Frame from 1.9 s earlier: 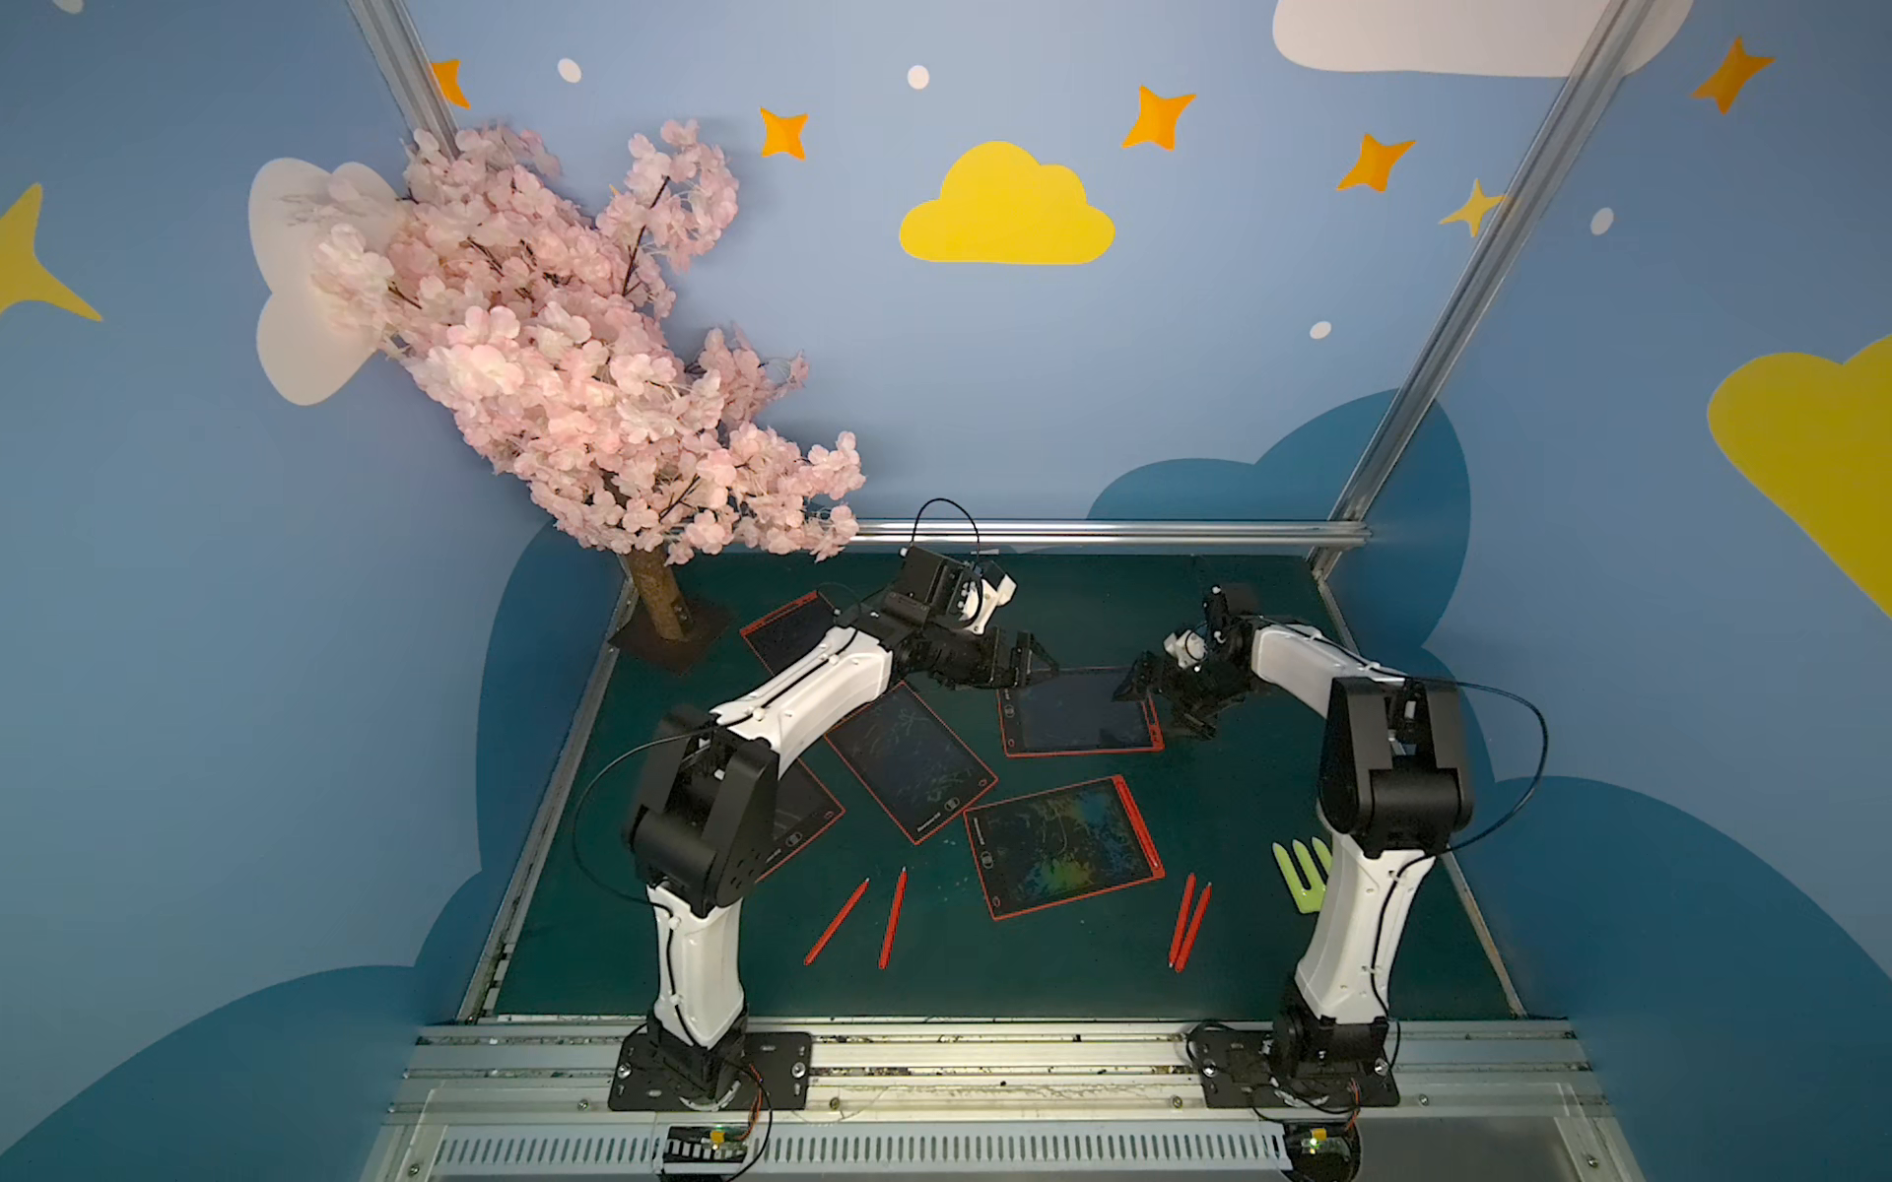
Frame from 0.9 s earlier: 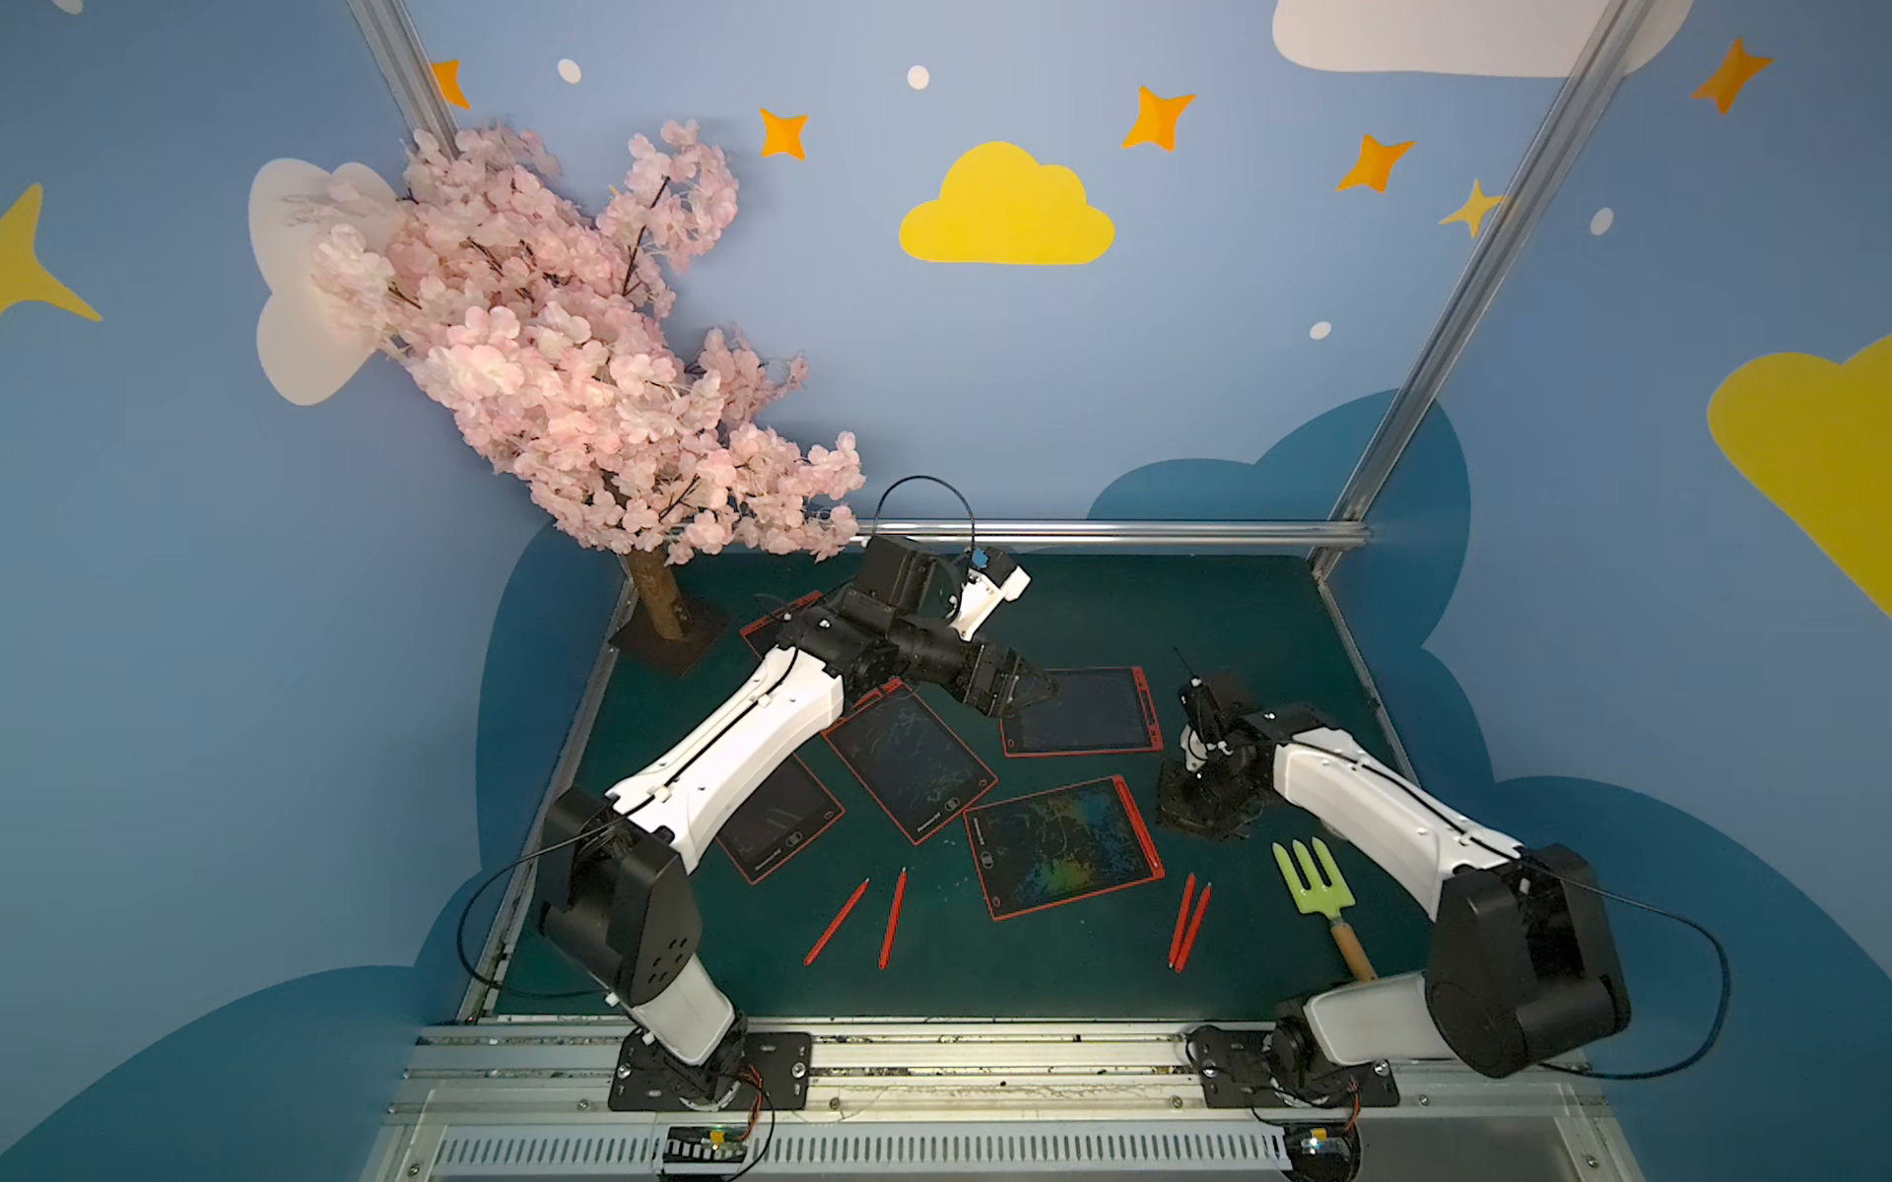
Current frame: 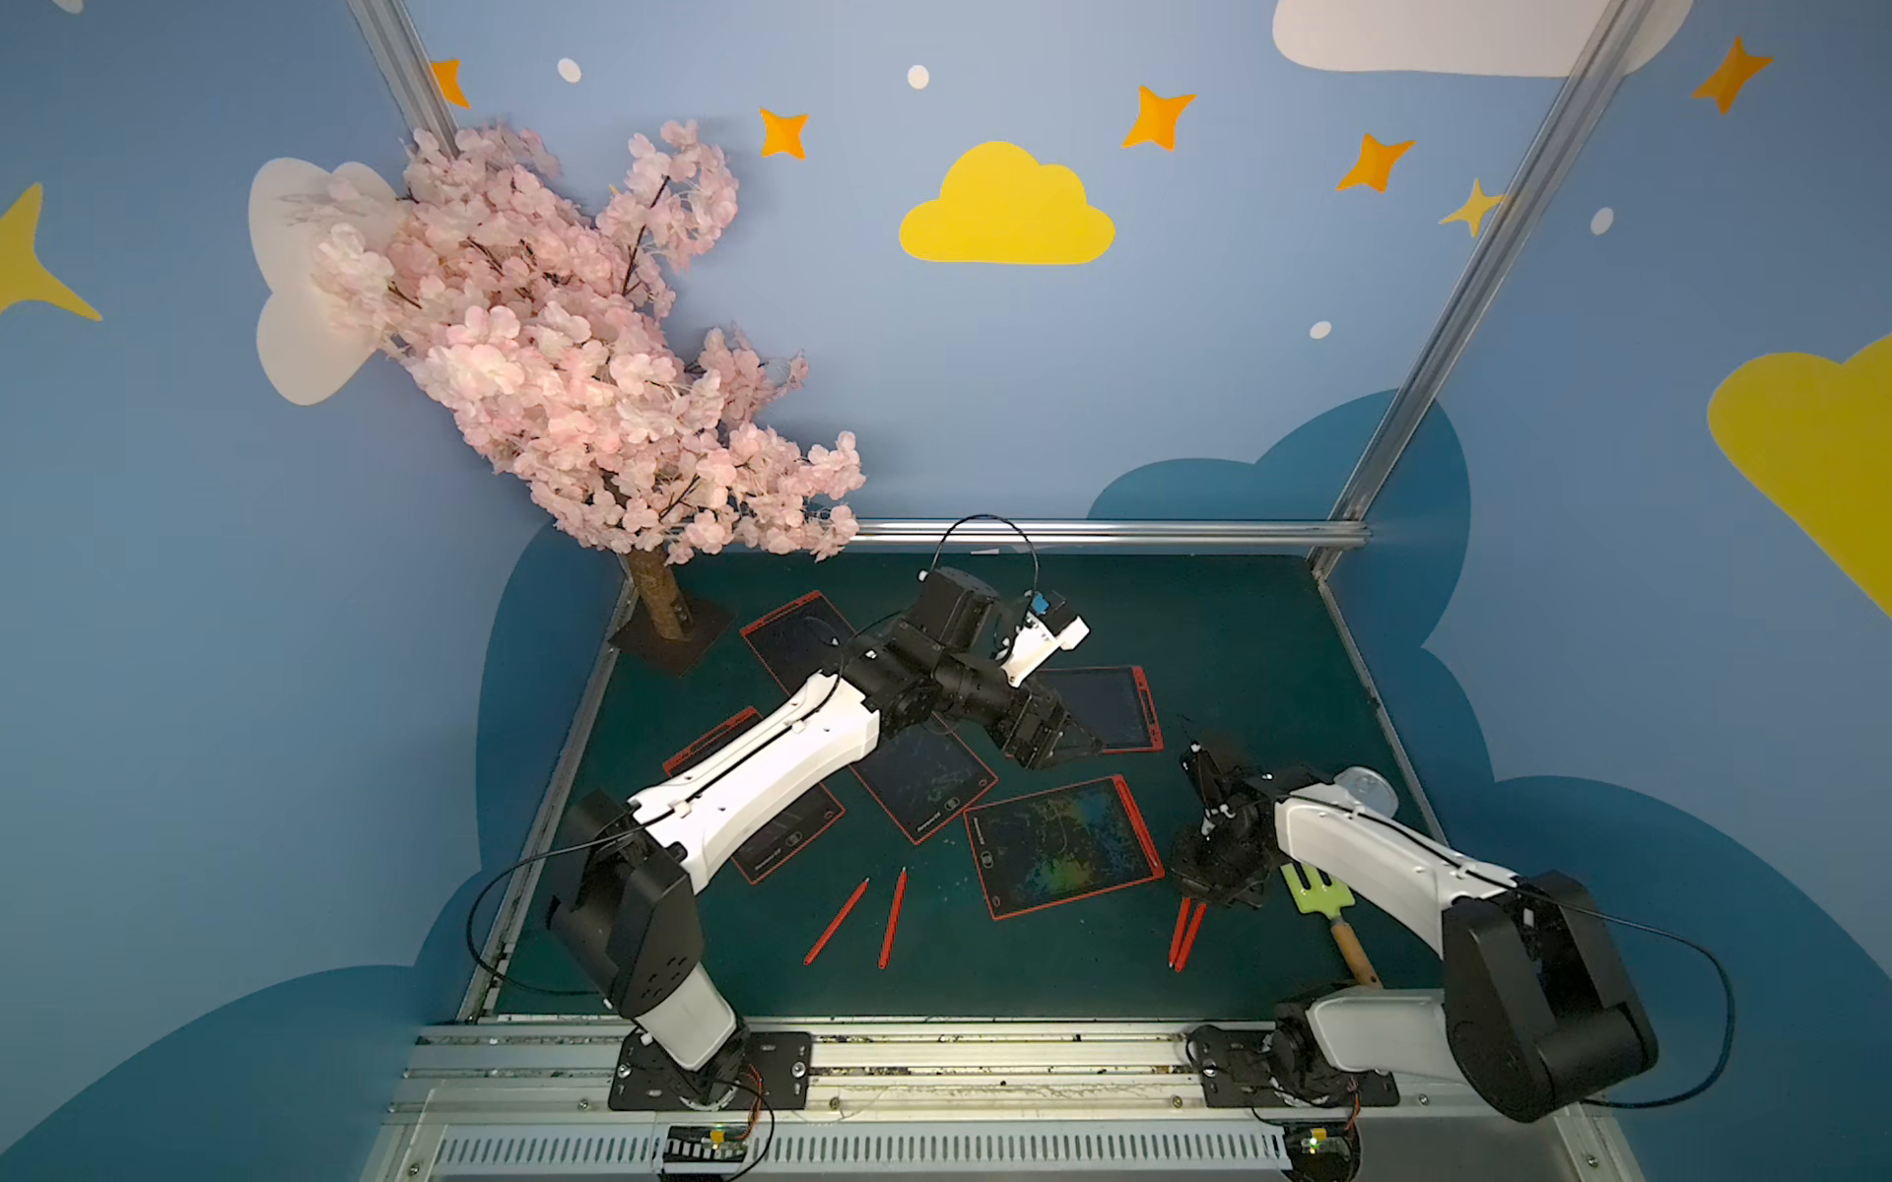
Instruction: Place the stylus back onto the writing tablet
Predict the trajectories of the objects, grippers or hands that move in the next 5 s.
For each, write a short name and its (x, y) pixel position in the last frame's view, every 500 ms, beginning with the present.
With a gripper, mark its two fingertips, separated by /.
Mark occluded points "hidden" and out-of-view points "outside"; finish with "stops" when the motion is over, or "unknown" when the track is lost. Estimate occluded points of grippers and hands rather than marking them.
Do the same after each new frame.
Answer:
red stylus: (1182, 919) (1182, 919) (1180, 909) (1174, 873) (1168, 842) (1142, 785) (1120, 752) stops
left gripper: (1055, 756)/(1073, 733) (1058, 759)/(1075, 735) (1056, 761)/(1074, 738) (1049, 745)/(1067, 721) (1064, 736)/(1081, 717) (1070, 736)/(1085, 718) (1086, 746)/(1095, 728) stops
right gripper: (1177, 878)/(1197, 886) (1179, 878)/(1193, 884) (1178, 872)/(1189, 876) (1171, 839)/(1182, 842) (1165, 810)/(1177, 813) (1139, 755)/(1151, 758) (1117, 722)/(1129, 727) stops

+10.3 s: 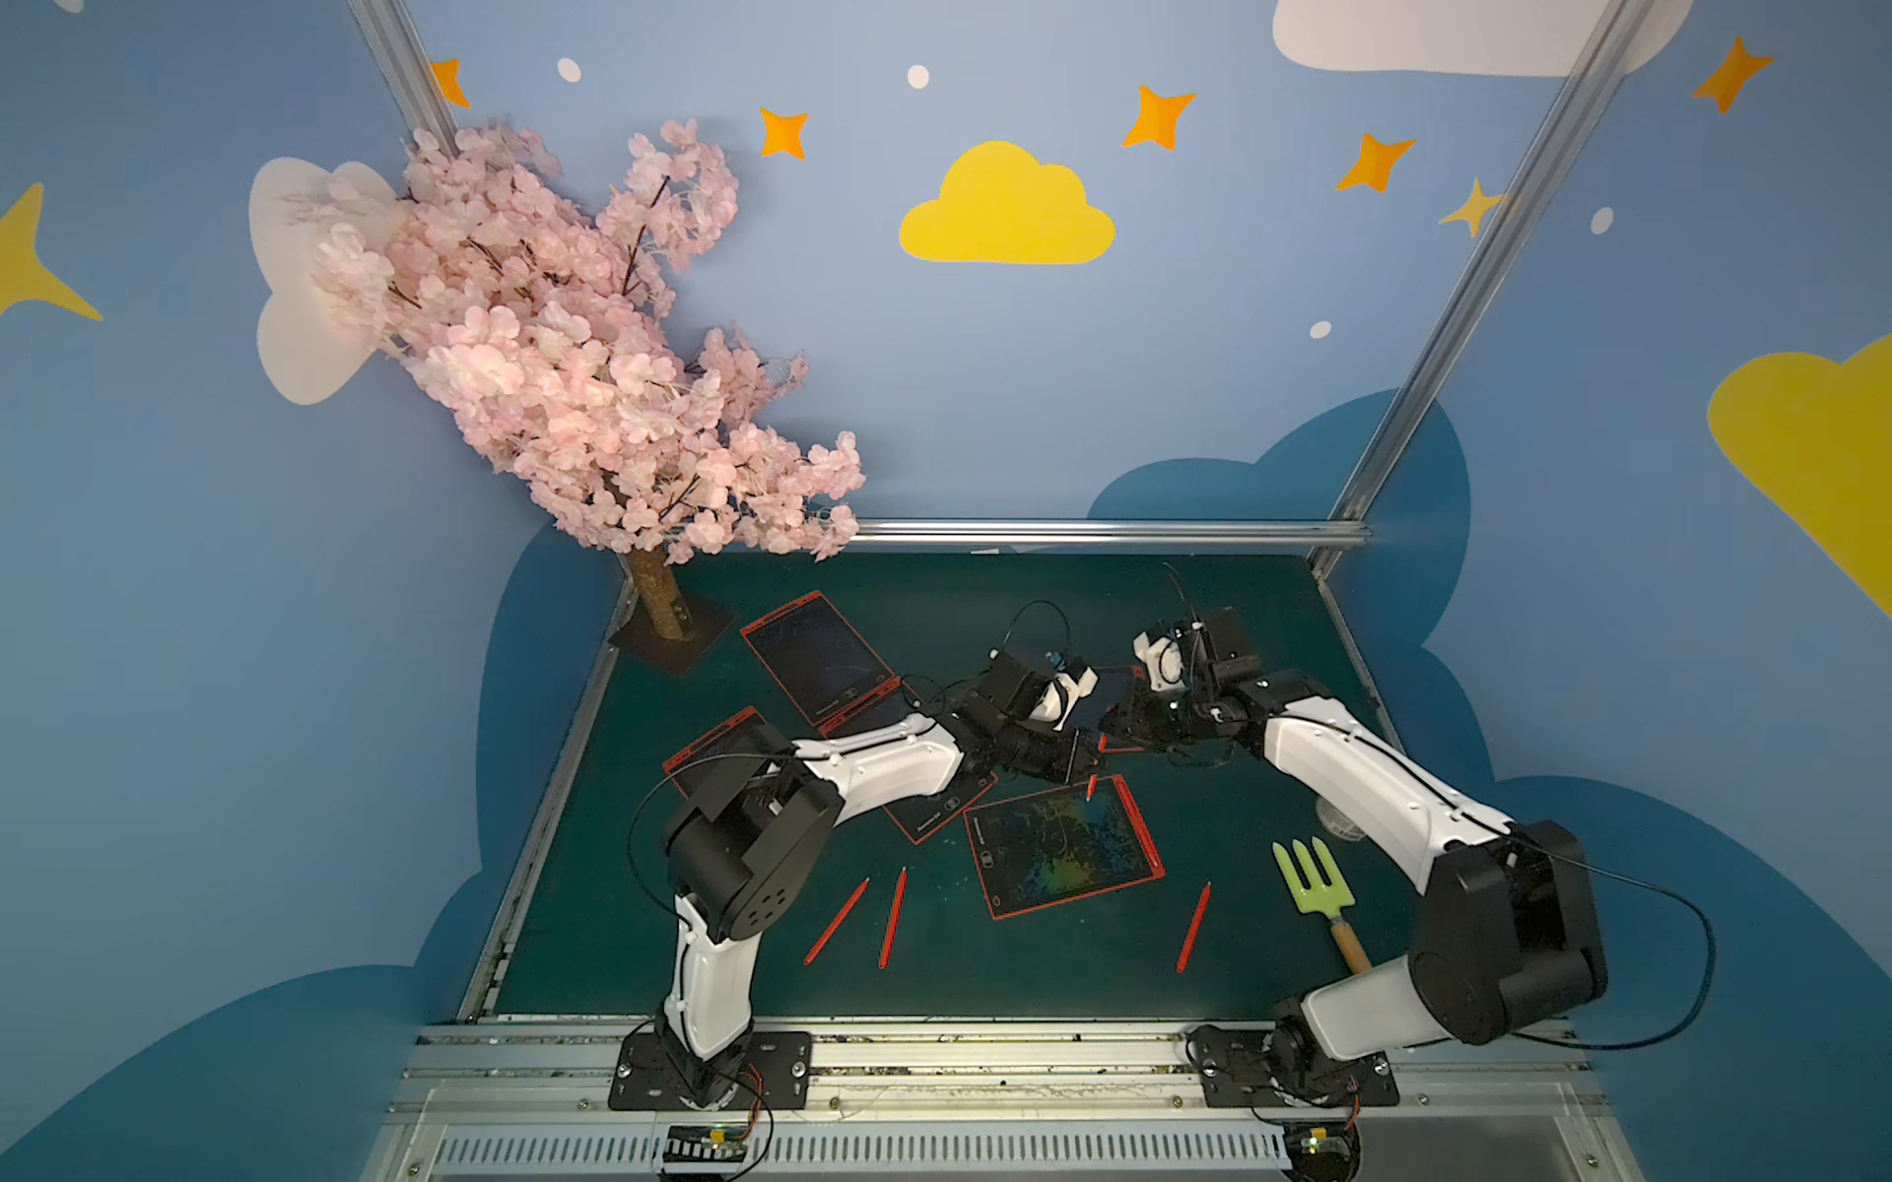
red stylus: (1100, 751) (1100, 751) (1102, 750) (1116, 738) (1149, 696) (1155, 693) (1152, 698) stops
left gripper: (1094, 771)/(1103, 762) (1094, 771)/(1103, 762) (1096, 771)/(1105, 761) (1100, 766)/(1112, 748) (1086, 745)/(1101, 726) (1075, 746)/(1093, 725) (1069, 751)/(1087, 731) stops
right gripper: (1100, 718)/(1112, 724) (1100, 718)/(1112, 724) (1102, 717)/(1113, 723) (1116, 705)/(1128, 711) (1145, 664)/(1157, 669) (1149, 660)/(1161, 663) (1145, 666)/(1156, 669) (1140, 671)/(1152, 674) stops

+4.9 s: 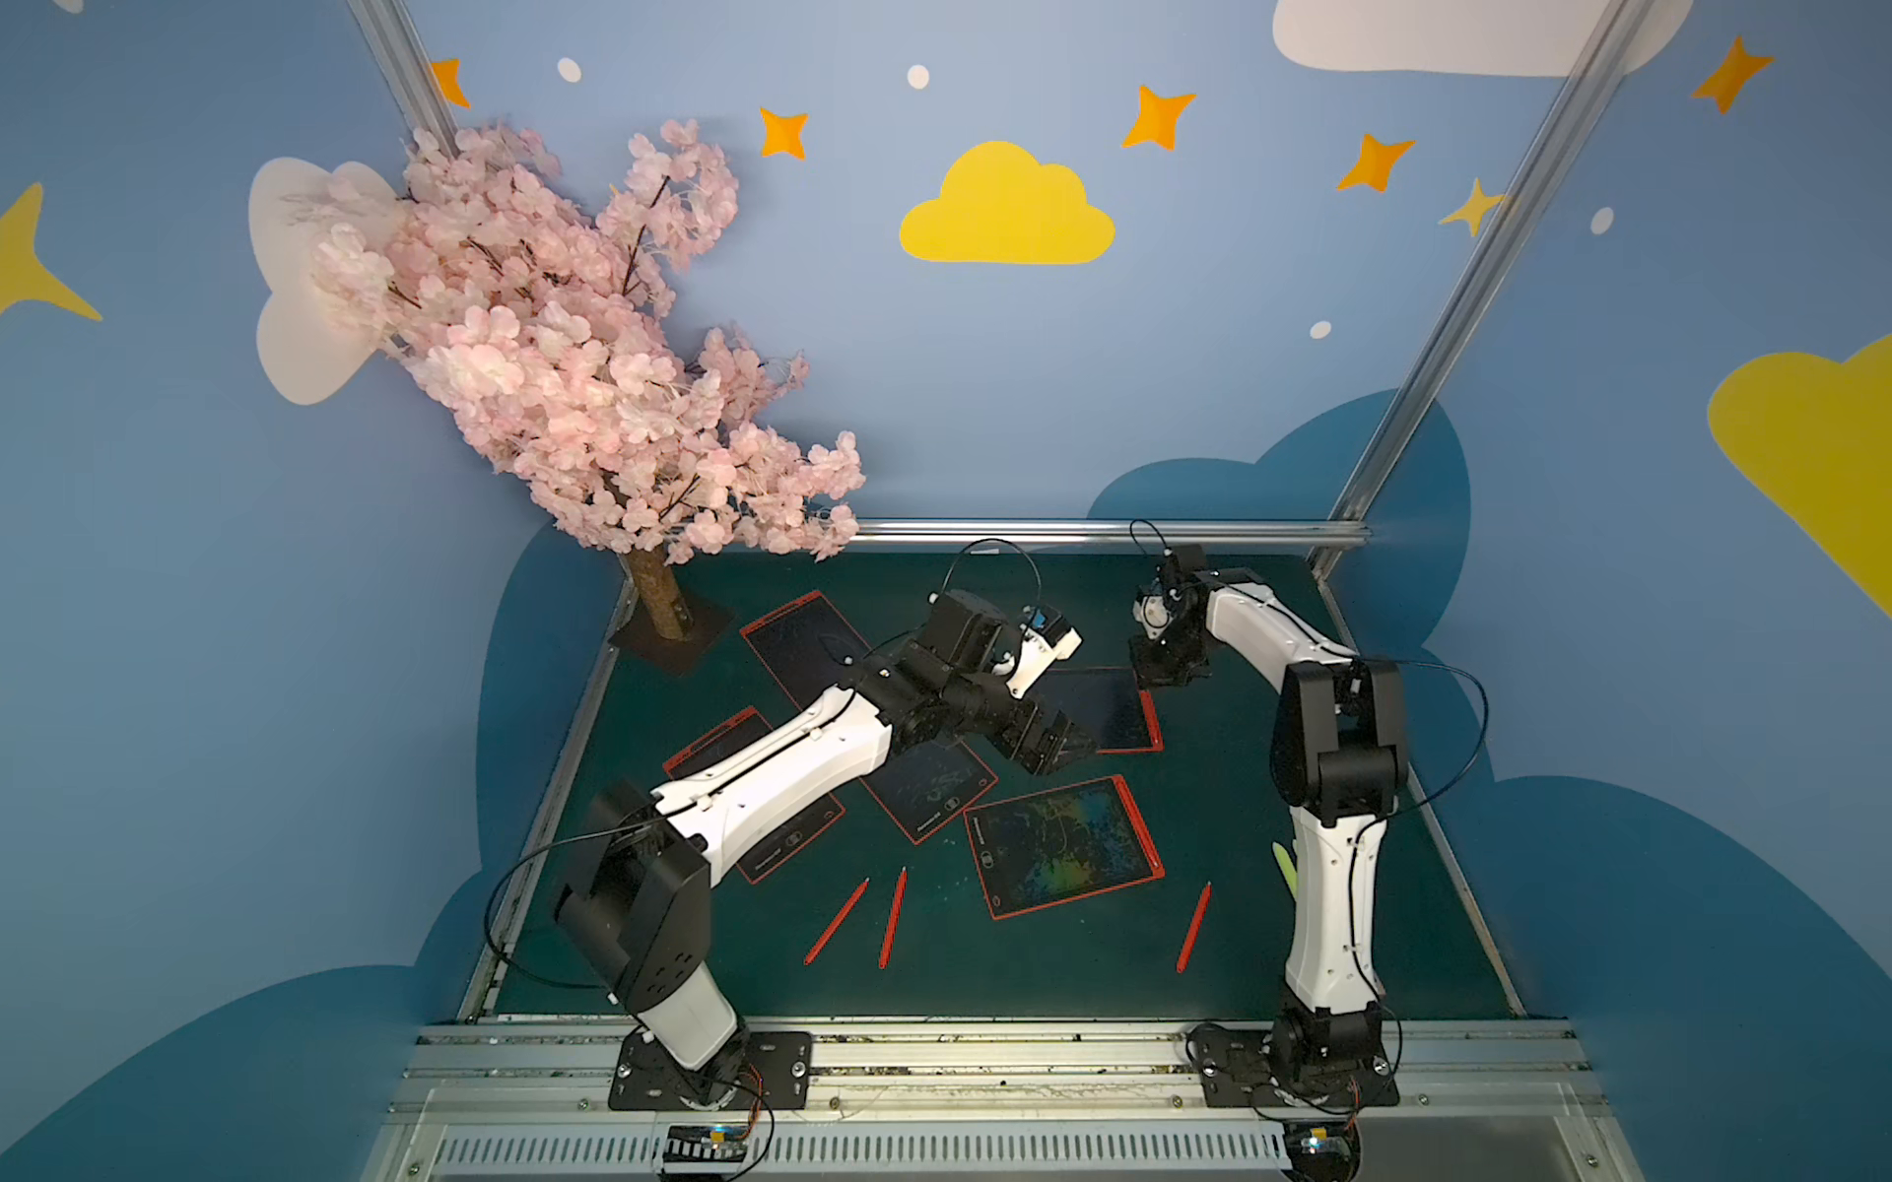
left gripper: (1064, 762)/(1082, 742) (1064, 762)/(1082, 742) (1064, 762)/(1082, 742) (1062, 760)/(1080, 740) (1055, 731)/(1072, 708) (1046, 709)/(1063, 688) (1039, 713)/(1054, 693) (1033, 715)/(1045, 697) (1030, 719)/(1042, 701) (1039, 704)/(1052, 687) (1048, 693)/(1062, 678)
right gripper: (1141, 683)/(1153, 686) (1143, 694)/(1155, 697) (1142, 700)/(1154, 702) (1141, 705)/(1153, 708) (1139, 717)/(1151, 722) (1143, 721)/(1155, 729) (1144, 735)/(1156, 744) (1128, 734)/(1139, 745) (1114, 732)/(1126, 744) (1110, 728)/(1123, 739) (1105, 717)/(1119, 727)

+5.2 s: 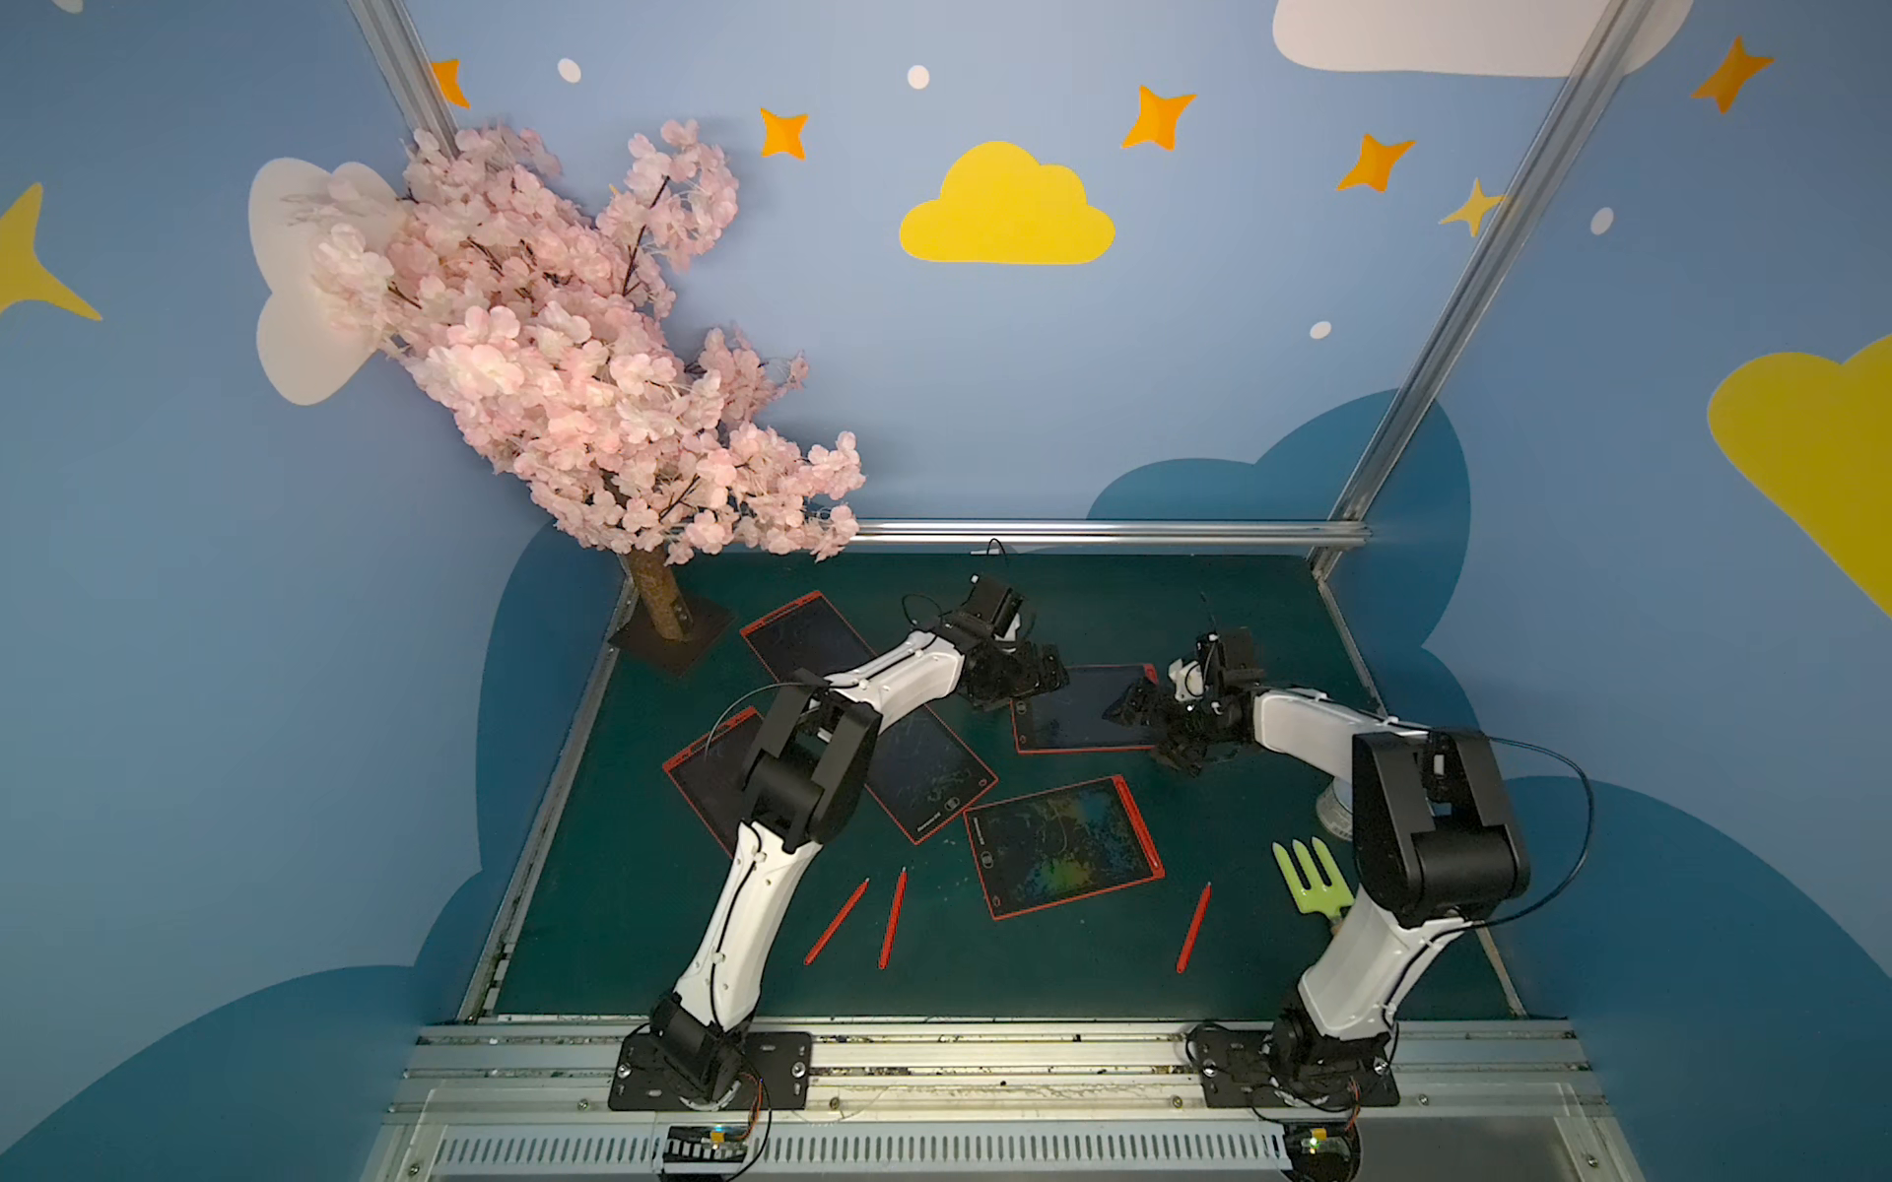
red stylus: (1159, 706) (1182, 686) (1186, 668) (1179, 656) stops
blank red-framed writing tablet: (1091, 709) (1115, 689) (1119, 671) (1115, 659) stops
red-framed writing tablet with colourful scribbles: (1064, 845) (1064, 845) (1064, 845) (1064, 845) (1064, 845) (1064, 845) (1065, 845) (1068, 843) (1078, 840) (1117, 821) (1139, 776)
left gripper: (1053, 689)/(1067, 674) (1073, 662)/(1088, 650) (1073, 639)/(1087, 625) (1061, 615)/(1073, 597) (1035, 711)/(1044, 690) (1009, 808)/(1014, 783) (1002, 862)/(1007, 836) (1025, 851)/(1032, 828) (1050, 837)/(1058, 817) (1078, 809)/(1087, 792) (1097, 761)/(1109, 747)
right gripper: (1103, 712)/(1117, 721) (1097, 689)/(1112, 697) (1090, 674)/(1105, 683) (1082, 668)/(1097, 677) (1107, 720)/(1119, 734) (1132, 772)/(1142, 790) (1138, 814)/(1147, 835) (1117, 839)/(1126, 860) (1102, 855)/(1111, 876) (1111, 826)/(1120, 846) (1107, 780)/(1119, 794)

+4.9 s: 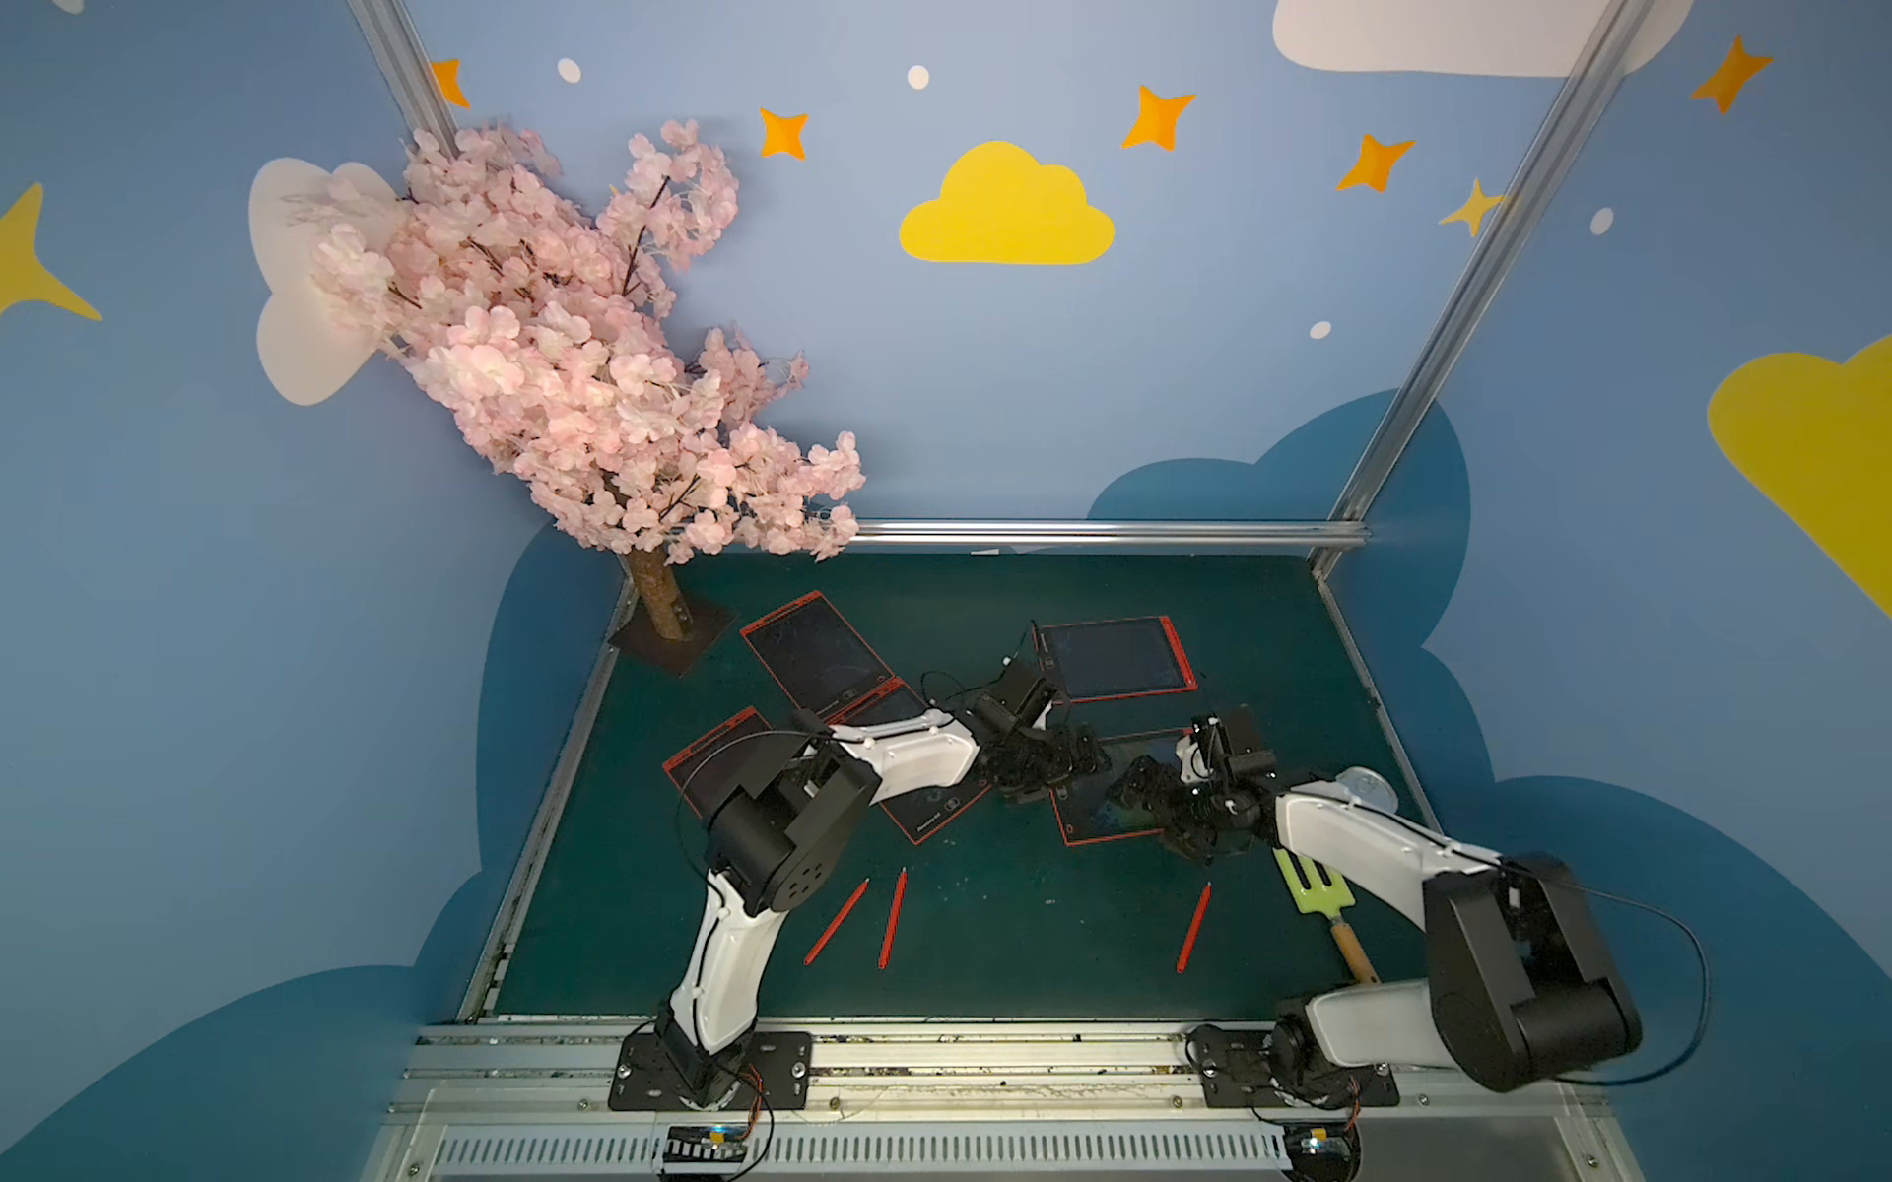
red-framed writing tablet with colourful scribbles: (1138, 783) (1141, 748) (1142, 733) (1136, 720) (1126, 703) stops
blank red-framed writing tablet: (911, 759) (911, 759) (911, 759) (911, 759) (911, 759) (911, 759) (911, 759) (912, 759) (925, 754) (944, 751) (955, 751)
left gripper: (1097, 771)/(1109, 756) (1097, 721)/(1109, 709) (1081, 705)/(1093, 687) (1040, 707)/(1050, 683) (995, 775)/(998, 748) (950, 800)/(956, 769) (894, 782)/(900, 759) (893, 762)/(896, 742) (909, 737)/(910, 719) (929, 729)/(929, 711) (943, 727)/(943, 709)
right gripper: (1109, 786)/(1120, 801) (1100, 754)/(1115, 765) (1095, 736)/(1109, 748) (1088, 723)/(1103, 735) (1074, 712)/(1089, 724) (1055, 730)/(1070, 742) (999, 755)/(1014, 767) (962, 749)/(976, 761) (954, 758)/(968, 770) (952, 777)/(967, 789) (952, 795)/(967, 807)

